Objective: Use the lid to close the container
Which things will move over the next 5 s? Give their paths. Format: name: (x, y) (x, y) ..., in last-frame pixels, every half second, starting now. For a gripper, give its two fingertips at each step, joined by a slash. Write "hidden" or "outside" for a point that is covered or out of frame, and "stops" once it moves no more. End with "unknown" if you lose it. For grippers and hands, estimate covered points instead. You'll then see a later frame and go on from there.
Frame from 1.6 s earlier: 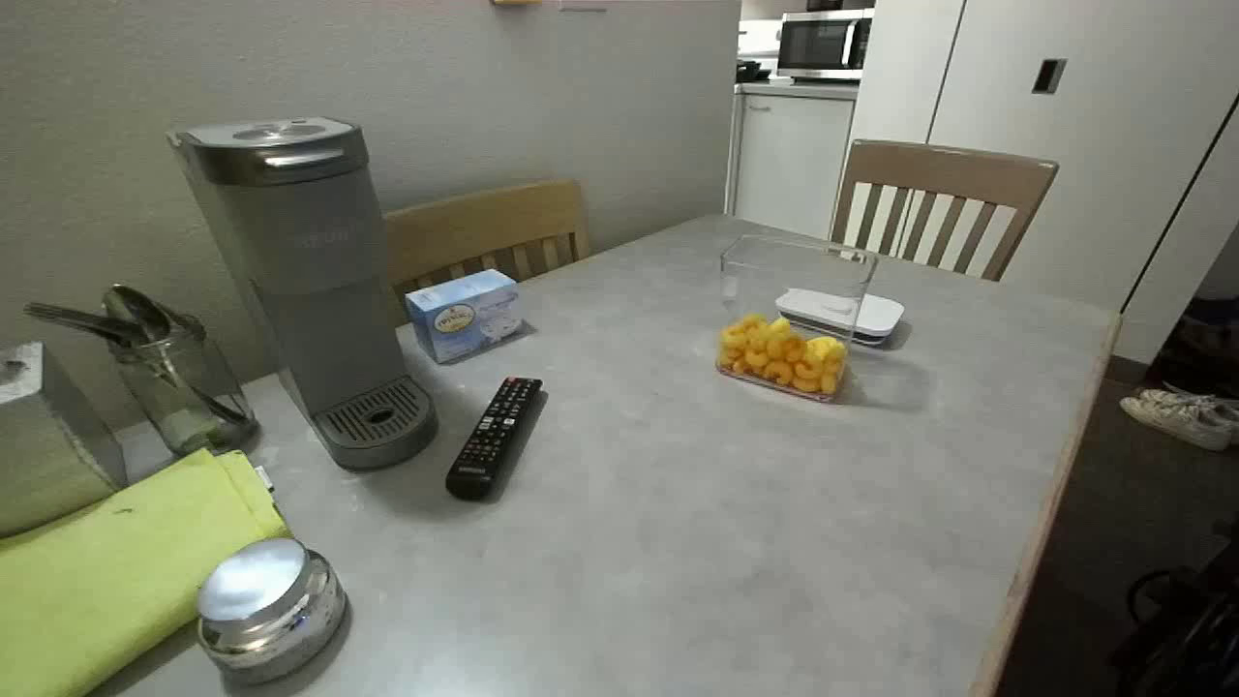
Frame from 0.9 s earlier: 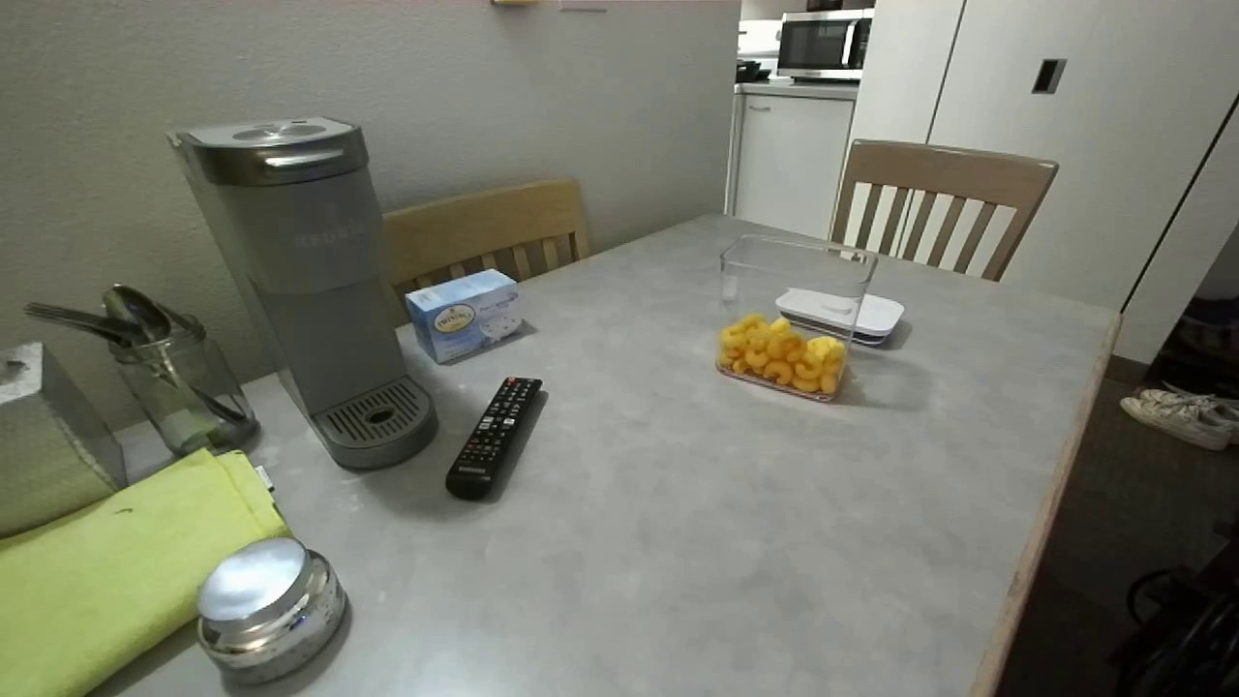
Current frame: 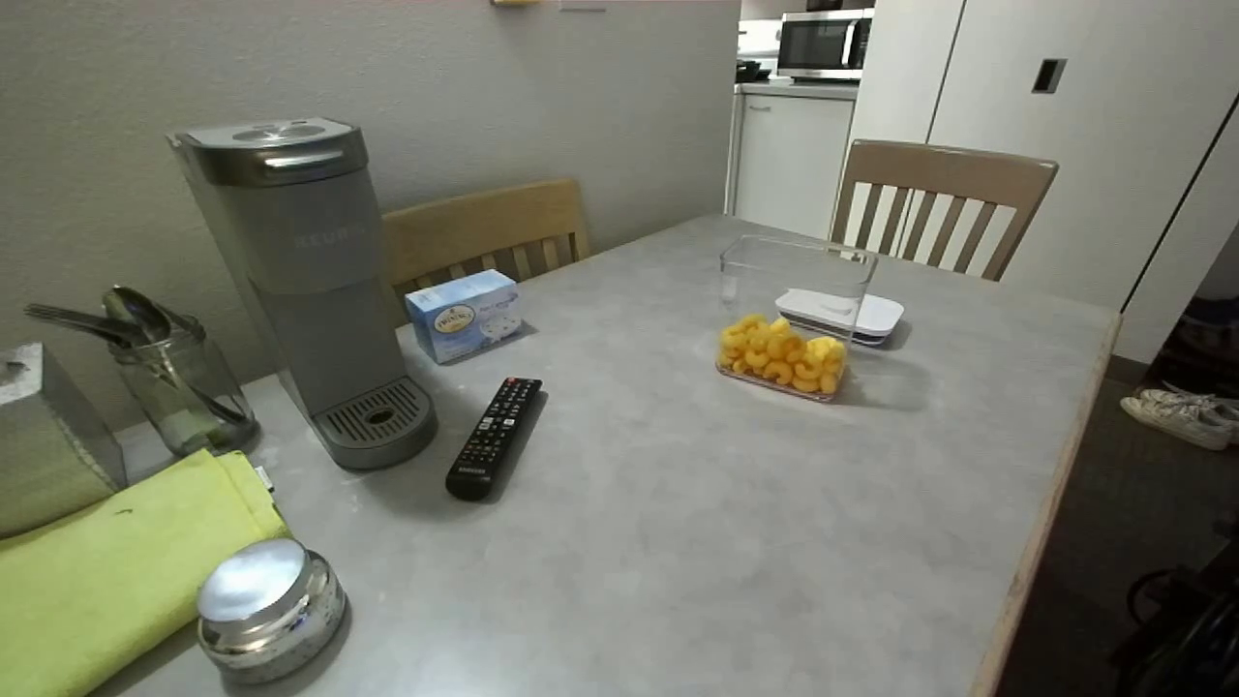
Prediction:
gripper: outside outside outside (1003, 2)/outside (995, 9)/outside (962, 51)/(920, 37) (961, 88)/(954, 81) (967, 101)/(975, 97) (913, 121)/(913, 129) (860, 180)/(857, 193) (844, 208)/(842, 222)

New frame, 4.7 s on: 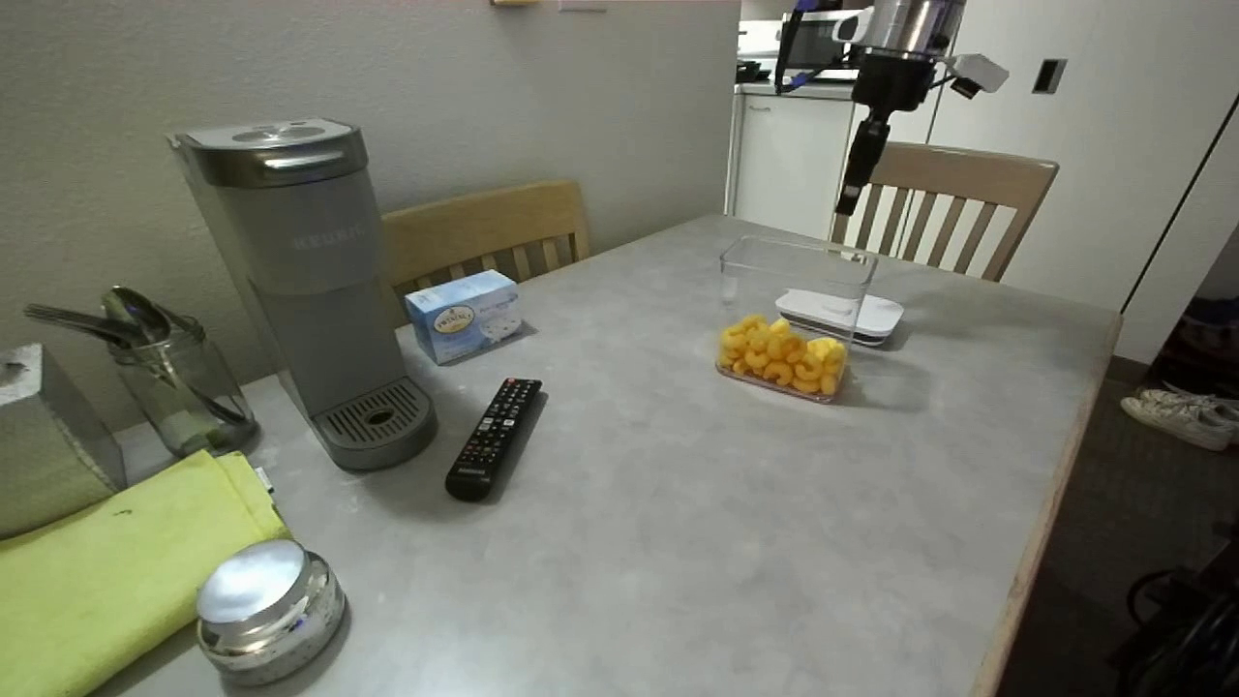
gripper: (847, 202)/(846, 213) (850, 212)/(847, 232) (864, 245)/(856, 265) (844, 249)/(833, 270) (860, 254)/(844, 276) (860, 266)/(845, 287) (852, 282)/(839, 303) (849, 286)/(835, 308) stops

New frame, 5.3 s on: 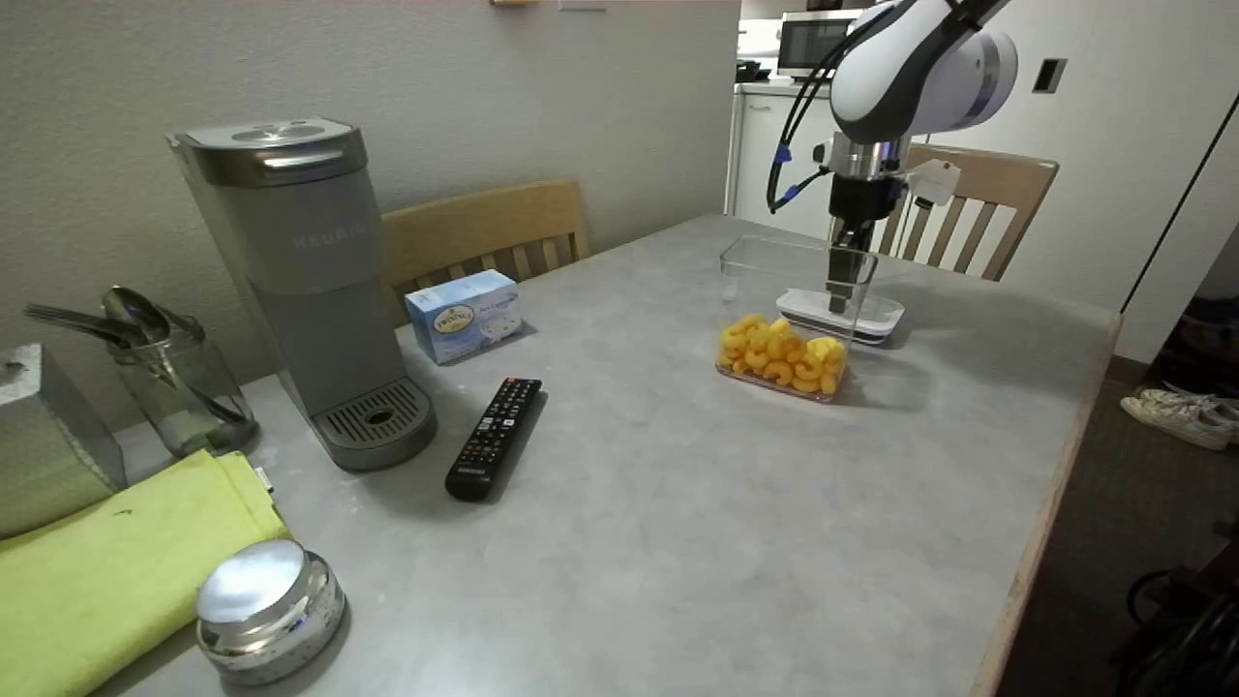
white rectangular lid: (840, 314) (828, 284) (816, 250) (807, 190) (788, 158) (772, 161) (759, 175) (759, 180) (770, 180) (789, 188) (814, 202)
gripper: (847, 295)/(839, 308) (845, 292)/(837, 304) (831, 232)/(822, 244) (819, 170)/(812, 180) (796, 137)/(791, 146) (778, 141)/(773, 149) (764, 159)/(760, 167) (769, 164)/(765, 172) (779, 164)/(775, 170) (799, 168)/(797, 173) (822, 184)/(821, 189)

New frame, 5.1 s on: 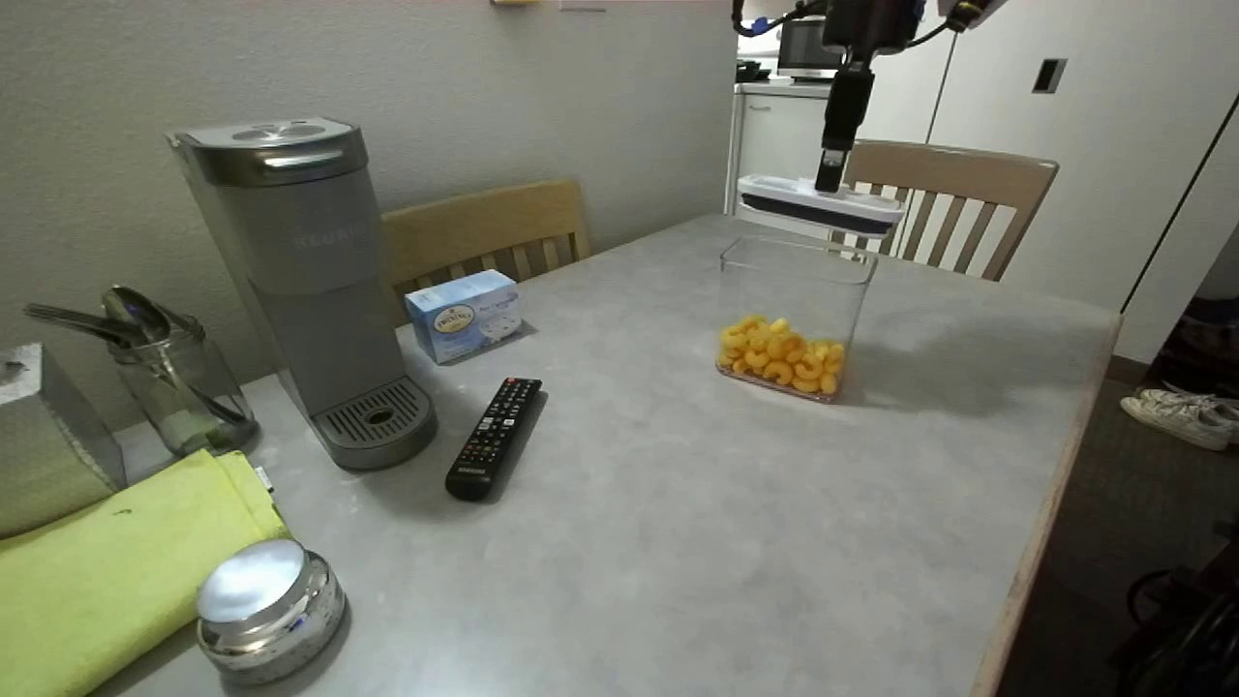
white rectangular lid: (821, 205) (829, 221) (836, 236) (832, 237) (824, 240) (812, 245) (801, 247) stops
gripper: (827, 186)/(826, 191) (844, 196)/(842, 200) (851, 225)/(849, 228) (835, 223)/(836, 225) (829, 224)/(832, 227) (814, 229)/(817, 231) (805, 233)/(808, 236) (803, 232)/(805, 235) (800, 219)/(806, 221) (789, 192)/(795, 190) (804, 191)/(806, 190)

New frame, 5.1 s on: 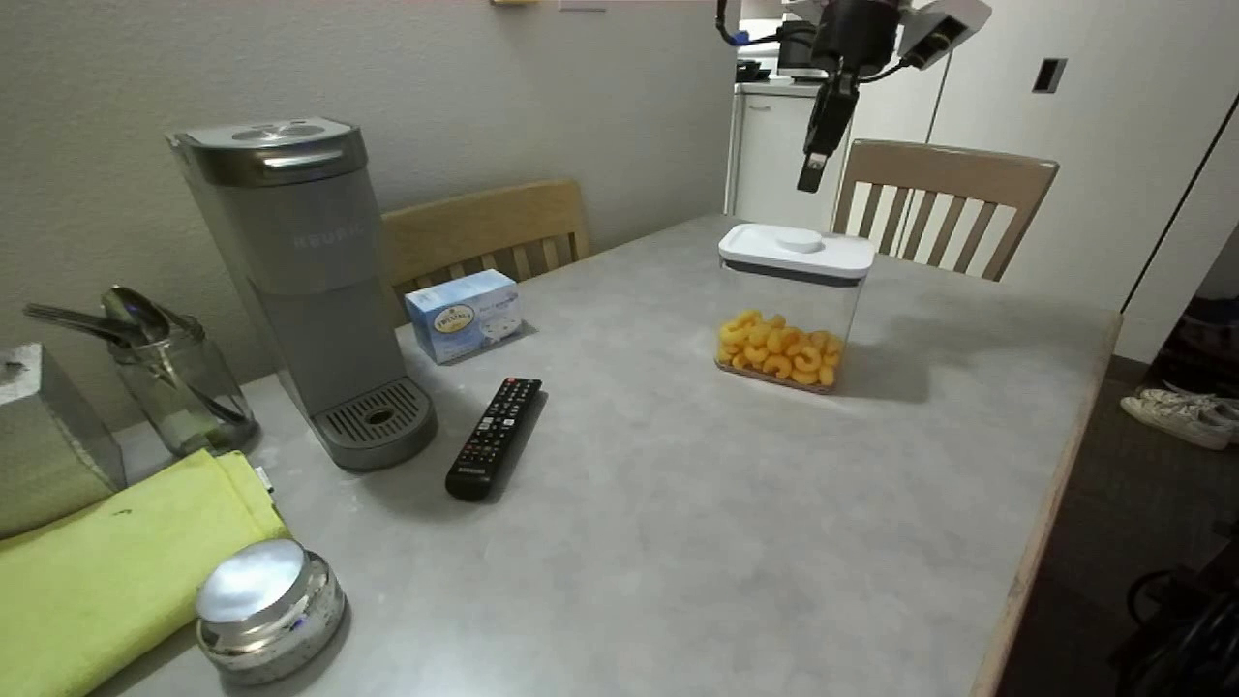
gripper: (806, 194)/(807, 193) (816, 205)/(816, 205) (821, 211)/(822, 211) (815, 239)/(815, 239) (805, 243)/(806, 243) (806, 250)/(806, 250) stops

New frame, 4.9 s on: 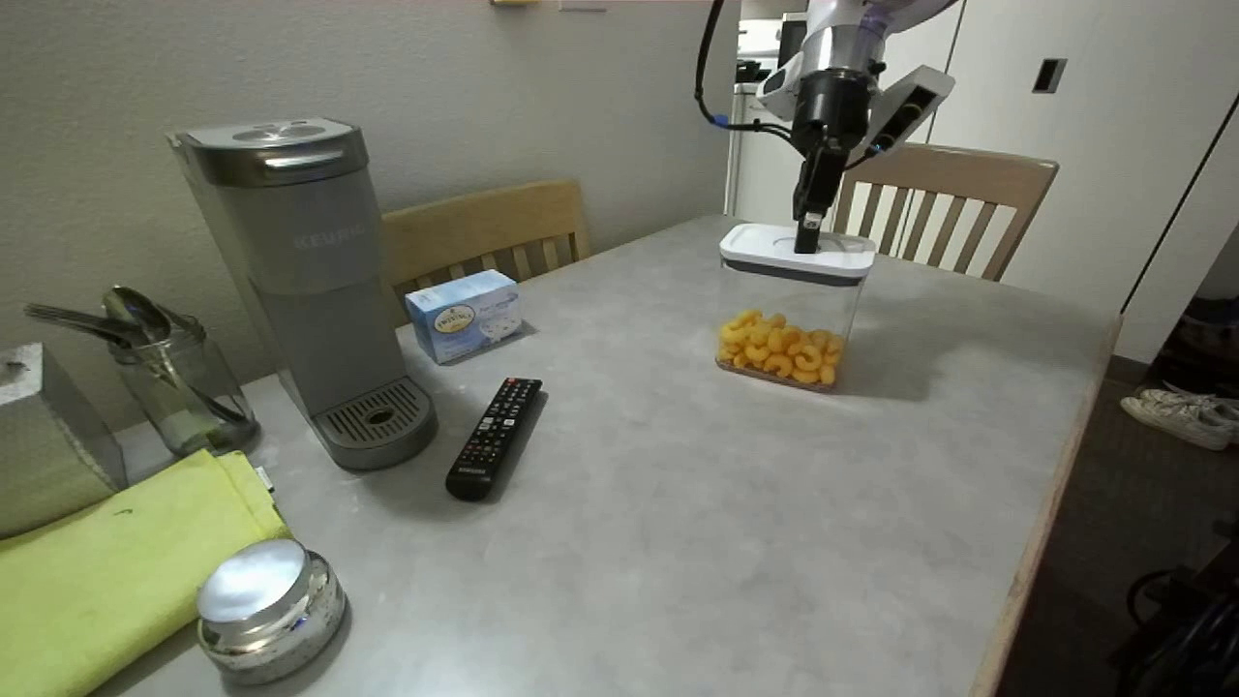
gripper: (805, 256)/(805, 256) (804, 253)/(804, 252) (804, 242)/(804, 242) (797, 228)/(797, 228) (787, 220)/(787, 220) (788, 227)/(788, 227) (790, 233)/(791, 233) (794, 234)/(794, 234) (793, 233)/(793, 232) (790, 216)/(790, 216) (785, 189)/(785, 189)

